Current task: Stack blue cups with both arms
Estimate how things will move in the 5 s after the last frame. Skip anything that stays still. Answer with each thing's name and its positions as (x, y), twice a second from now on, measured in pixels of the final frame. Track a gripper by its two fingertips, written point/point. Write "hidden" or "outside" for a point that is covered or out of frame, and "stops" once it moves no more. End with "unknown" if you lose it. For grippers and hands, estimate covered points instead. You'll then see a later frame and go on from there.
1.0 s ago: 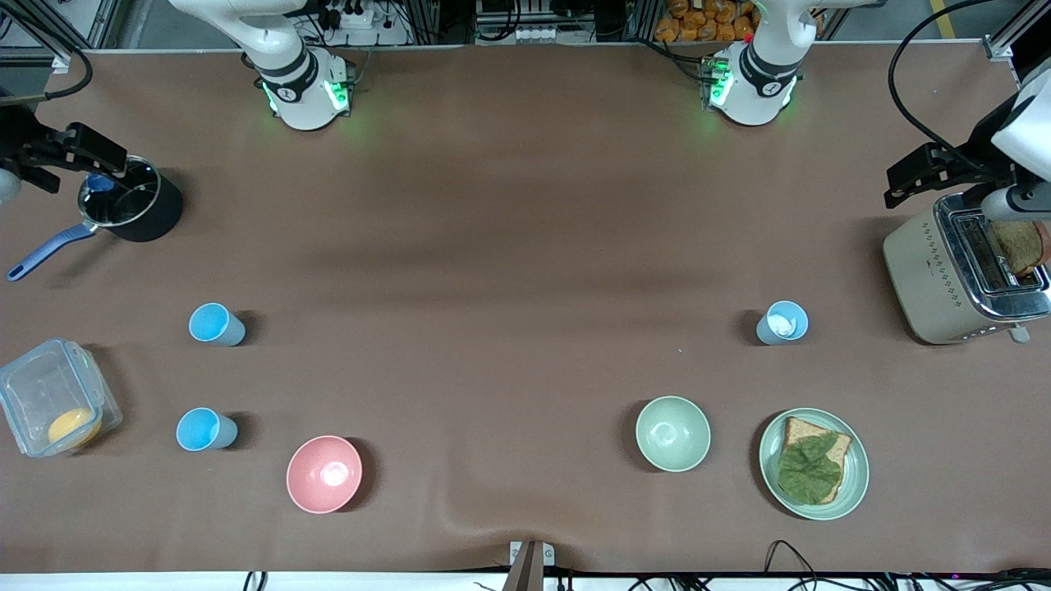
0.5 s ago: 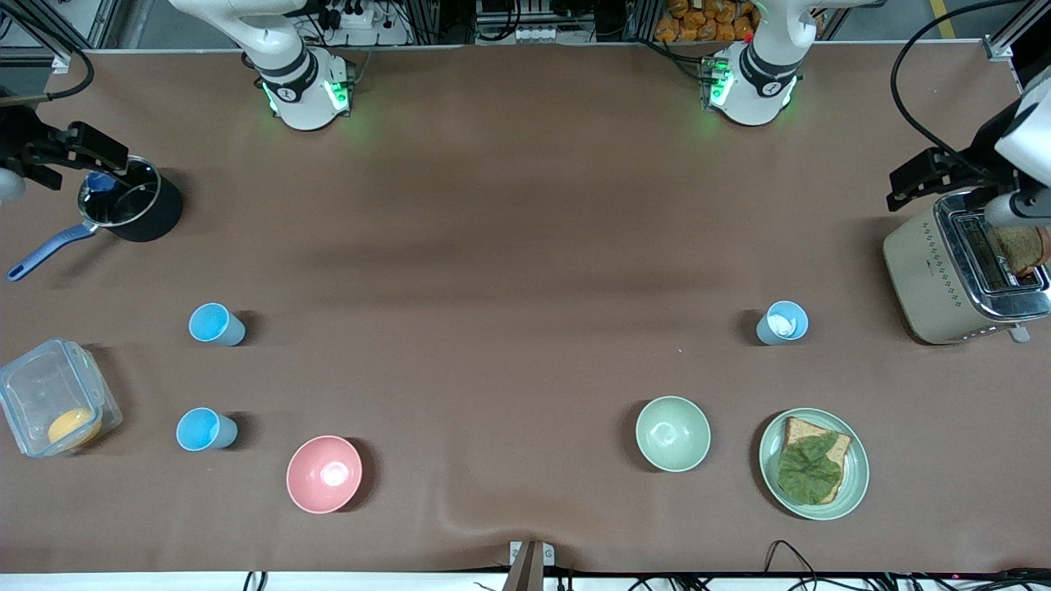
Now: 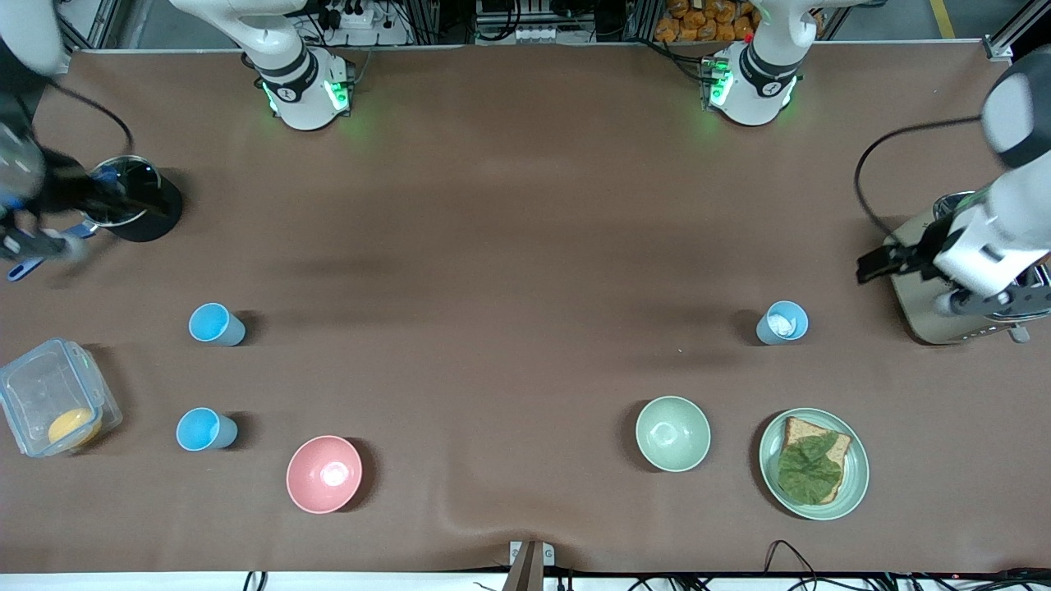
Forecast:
blue cup: (217, 323) (217, 323) (217, 323) (217, 323) (217, 321) (221, 307) (284, 289) (357, 269) (414, 260) (470, 252) (501, 251)
pale blue cup with white inside: (782, 322) (782, 322) (782, 322) (775, 323) (731, 322) (618, 293) (532, 263) (507, 276) stops
robot's left gripper: (860, 281)/(918, 277) (812, 305)/(861, 302) (792, 318)/(826, 315) (800, 319)/(802, 319) (755, 325)/(757, 325) (632, 288)/(633, 288) (548, 256)/(549, 255) (515, 271)/(525, 268) (535, 300)/(576, 282) (651, 301)/(703, 279) (833, 291)/(894, 273)
robot's right gripper: (109, 211)/(168, 210) (177, 292)/(227, 293) (170, 316)/(216, 312) (175, 330)/(217, 322) (190, 328)/(209, 323) (196, 313)/(197, 313) (259, 293)/(261, 293) (343, 265)/(345, 265) (392, 245)/(394, 245) (454, 247)/(455, 247) (485, 245)/(487, 246)

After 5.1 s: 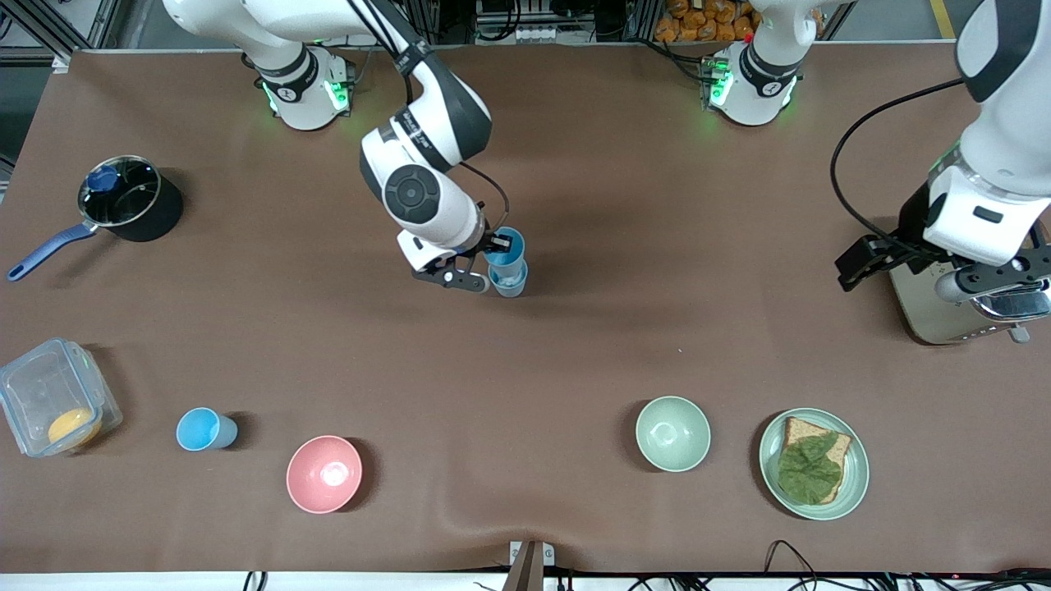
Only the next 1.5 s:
robot's left gripper: (844, 287)/(906, 270) (867, 266)/(934, 255) (880, 257)/(949, 248) (871, 244)/(941, 237)
robot's right gripper: (488, 246)/(490, 246) (482, 249)/(497, 252) (350, 267)/(398, 269) (192, 262)/(243, 258)

